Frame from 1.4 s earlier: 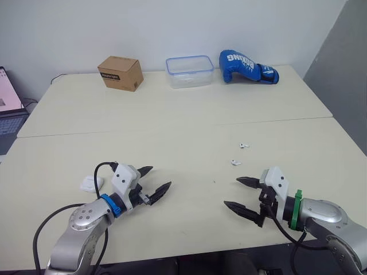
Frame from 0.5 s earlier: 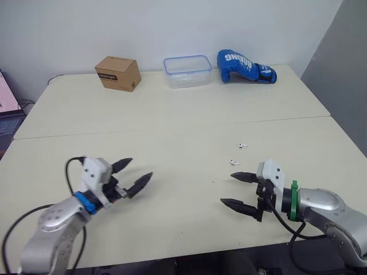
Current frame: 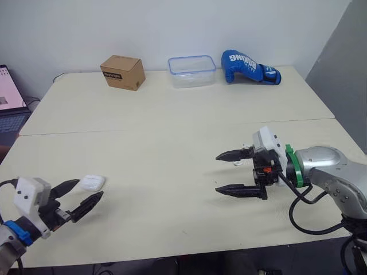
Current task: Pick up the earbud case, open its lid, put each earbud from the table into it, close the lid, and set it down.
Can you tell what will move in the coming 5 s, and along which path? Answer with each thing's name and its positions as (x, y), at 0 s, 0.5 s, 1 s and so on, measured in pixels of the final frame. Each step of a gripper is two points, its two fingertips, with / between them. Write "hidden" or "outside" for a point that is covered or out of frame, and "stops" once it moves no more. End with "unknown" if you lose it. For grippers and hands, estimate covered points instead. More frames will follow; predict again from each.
white earbud case: (92, 183) (92, 183) (91, 184) (91, 184) (91, 184) (91, 184) (106, 177) (163, 137) (196, 132) (210, 132) (214, 133)
left gripper: (80, 179)/(104, 191) (78, 181)/(102, 190) (76, 182)/(101, 189) (75, 184)/(100, 189) (84, 181)/(109, 186) (84, 182)/(108, 187) (99, 174)/(117, 179) (161, 128)/(172, 146) (197, 120)/(201, 143) (212, 120)/(214, 145) (217, 121)/(218, 146)
right gripper: (216, 159)/(215, 189) (221, 164)/(221, 194) (226, 169)/(228, 200) (229, 174)/(232, 206) (229, 173)/(231, 204) (227, 170)/(228, 202) (226, 167)/(224, 196) (230, 141)/(222, 157) (223, 133)/(219, 136) (214, 132)/(212, 131) (208, 134)/(204, 133)

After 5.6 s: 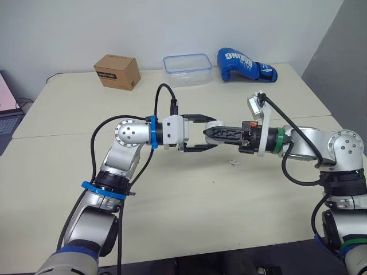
white earbud case: (215, 132) (215, 131) (215, 132) (217, 137) (211, 152) (206, 149) (208, 147) (207, 148) (208, 147) (205, 138) (189, 135)
left gripper: (217, 120)/(218, 145) (216, 118)/(217, 144) (208, 118)/(209, 145) (194, 122)/(196, 146) (203, 134)/(202, 153) (207, 140)/(206, 160) (204, 140)/(204, 159) (205, 139)/(204, 157) (206, 141)/(207, 153) (203, 133)/(205, 143) (187, 130)/(191, 139)
right gripper: (206, 133)/(203, 132) (210, 135)/(207, 134) (211, 135)/(208, 136) (215, 137)/(212, 144) (212, 148)/(209, 160) (208, 143)/(205, 156) (209, 141)/(206, 154) (209, 142)/(206, 156) (208, 143)/(205, 155) (210, 133)/(204, 150) (211, 128)/(206, 142)

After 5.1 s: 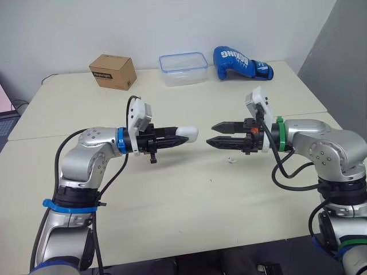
white earbud case: (187, 135) (193, 131) (194, 132) (194, 132) (194, 133) (177, 119) (177, 117) (178, 117) stops
left gripper: (185, 130)/(189, 139) (190, 126)/(196, 135) (191, 128)/(197, 137) (191, 131)/(197, 140) (192, 131)/(198, 140) (173, 117)/(180, 126) (173, 115)/(180, 123) (175, 115)/(182, 123) stops
right gripper: (211, 128)/(206, 141) (208, 125)/(202, 138) (202, 125)/(196, 137) (201, 117)/(194, 129) (200, 115)/(195, 127) (222, 132)/(221, 148) (228, 152)/(228, 167) (230, 153)/(231, 167) (229, 155)/(231, 169) (230, 156)/(231, 168) (233, 160)/(234, 164)

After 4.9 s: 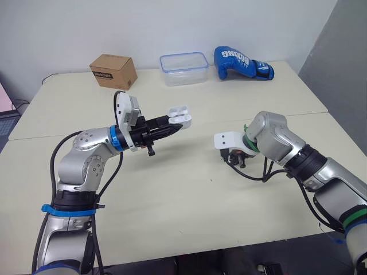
white earbud case: (180, 118) (181, 119) (181, 119) (181, 119) (180, 118) (180, 118) (183, 113) (195, 110) (202, 109) (200, 108) (192, 111)
white earbud: hidden hidden hidden (245, 164) (238, 156) (232, 149) (215, 117) (214, 102) (201, 97) hidden (186, 107)
left gripper: (177, 117)/(183, 125) (177, 117)/(184, 125) (177, 117)/(184, 125) (177, 117)/(184, 125) (177, 117)/(184, 125) (176, 117)/(183, 125) (179, 112)/(186, 119) (191, 108)/(199, 116) (200, 107)/(207, 115) (194, 109)/(201, 117) (189, 108)/(196, 116)
right gripper: (231, 159)/(232, 163) (242, 163)/(243, 168) (242, 163)/(243, 172) (241, 161)/(242, 174) (236, 154)/(235, 163) (230, 147)/(228, 153) (216, 111)/(213, 113) (215, 94)/(213, 95) (203, 91)/(200, 92) (183, 103)/(178, 105) (189, 101)/(184, 103)

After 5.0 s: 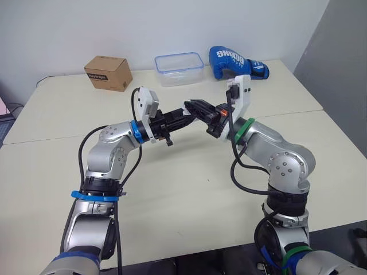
white earbud case: (192, 111) (194, 110) (195, 108) (196, 107) (194, 106) (192, 104) (188, 103) (183, 105) (180, 107) stops
white earbud: (186, 107) (187, 106) (188, 105) (189, 105) (189, 106) (187, 105) (183, 104) (178, 106) (175, 107) stops
left gripper: (189, 108)/(196, 116) (190, 107)/(197, 115) (191, 107)/(198, 115) (192, 106)/(198, 114) (190, 106)/(197, 113) (188, 104)/(195, 111) (184, 103)/(192, 111) (179, 105)/(187, 112) (177, 106)/(185, 114) stops
right gripper: (189, 101)/(184, 103) (190, 101)/(185, 102) (191, 100)/(186, 102) (192, 101)/(184, 103) (192, 103)/(178, 107) (199, 102)/(183, 107) (212, 110)/(201, 117) (226, 124)/(222, 135) (239, 138)/(240, 151) (235, 137)/(236, 151) (234, 136)/(236, 148)

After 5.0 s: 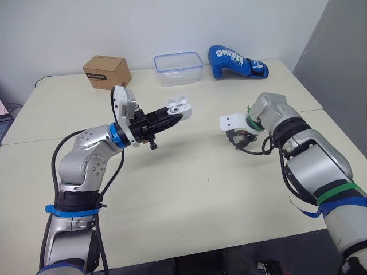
white earbud case: (178, 108) (178, 109) (178, 109) (179, 109) (181, 109) (183, 112) (185, 117) (185, 117) stops
white earbud: (174, 109) (174, 110) (174, 110) (174, 110) (177, 110) (178, 112) (180, 117) (179, 117) stops
white earbud: (235, 142) (235, 142) hidden (244, 159) (244, 162) (245, 162) (245, 162) (244, 162) (239, 149) (223, 119) (214, 97)
left gripper: (175, 107)/(183, 115) (174, 108)/(183, 116) (174, 108)/(183, 116) (175, 108)/(183, 116) (177, 108)/(186, 116) (179, 111)/(188, 119) (181, 116)/(189, 124) (180, 116)/(189, 124) (180, 116)/(188, 124) (178, 116)/(186, 124) (177, 114)/(186, 121)
right gripper: (234, 136)/(236, 148) (234, 137)/(235, 147) (234, 139)/(235, 145) (241, 154)/(243, 159) (243, 160)/(245, 166) (243, 158)/(245, 168) (244, 158)/(246, 169) (243, 161)/(245, 166) (238, 147)/(237, 152) (223, 113)/(218, 118) (216, 91)/(209, 95)

